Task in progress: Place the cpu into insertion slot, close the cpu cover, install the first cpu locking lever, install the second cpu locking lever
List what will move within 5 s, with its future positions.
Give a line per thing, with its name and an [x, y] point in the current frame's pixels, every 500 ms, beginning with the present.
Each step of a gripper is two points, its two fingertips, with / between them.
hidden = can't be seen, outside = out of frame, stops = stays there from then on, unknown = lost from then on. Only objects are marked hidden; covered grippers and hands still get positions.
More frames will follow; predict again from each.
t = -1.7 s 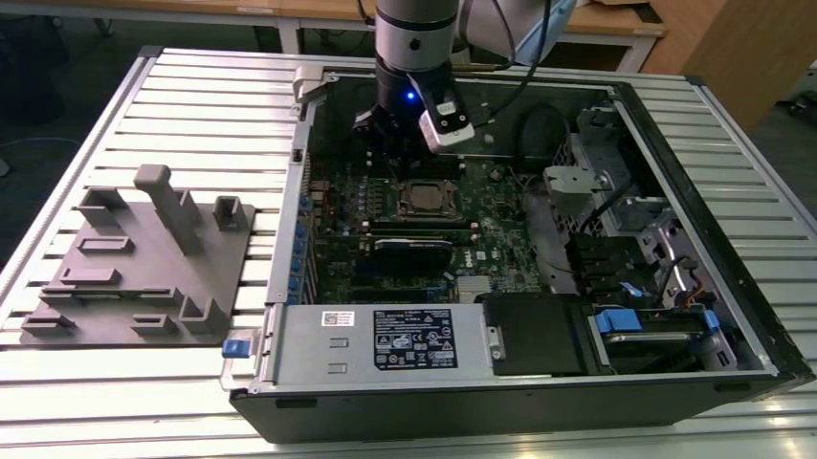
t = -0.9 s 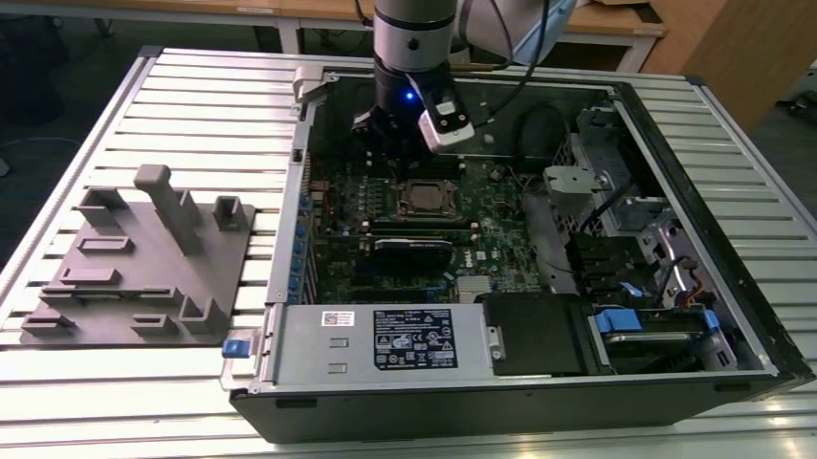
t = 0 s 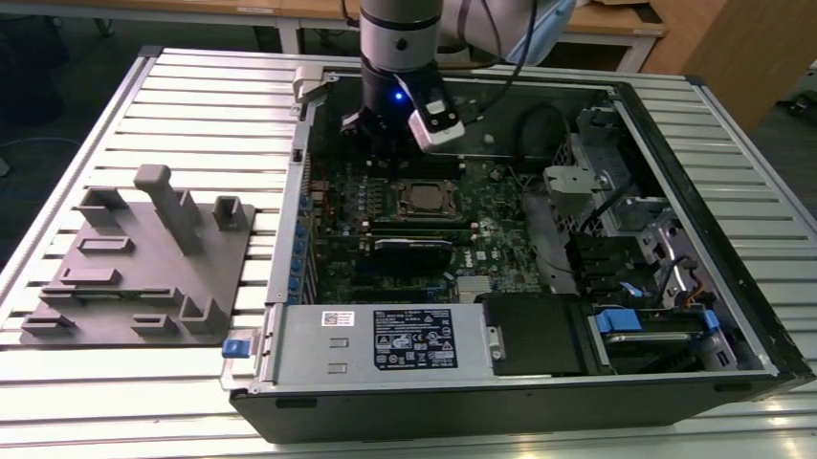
gripper: [391, 188]/[391, 188] [382, 188]/[381, 188] [380, 186]/[380, 186] [379, 182]/[379, 182] [378, 180]/[377, 180] [378, 177]/[377, 177] [376, 174]/[376, 174] [374, 172]/[374, 172] stops

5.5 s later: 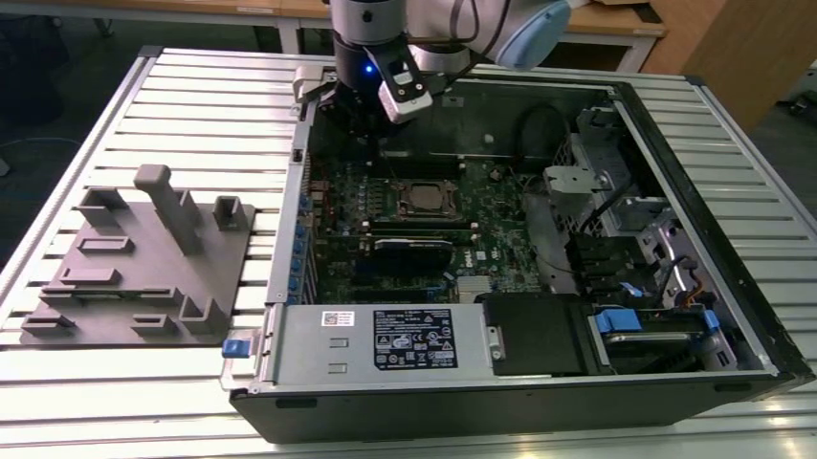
metal cpu locking lever: [389, 170] [389, 170] [390, 169] [392, 167] [394, 165] [394, 164] [395, 164] [396, 164] [402, 164] [411, 166] [420, 168]
gripper: [374, 166]/[373, 166] [375, 165]/[374, 165] [379, 165]/[379, 165] [383, 165]/[383, 165] [386, 165]/[385, 165] [387, 165]/[387, 165] [388, 165]/[387, 165] [390, 165]/[389, 165] [393, 165]/[393, 165] [397, 165]/[396, 165] [400, 165]/[400, 165]

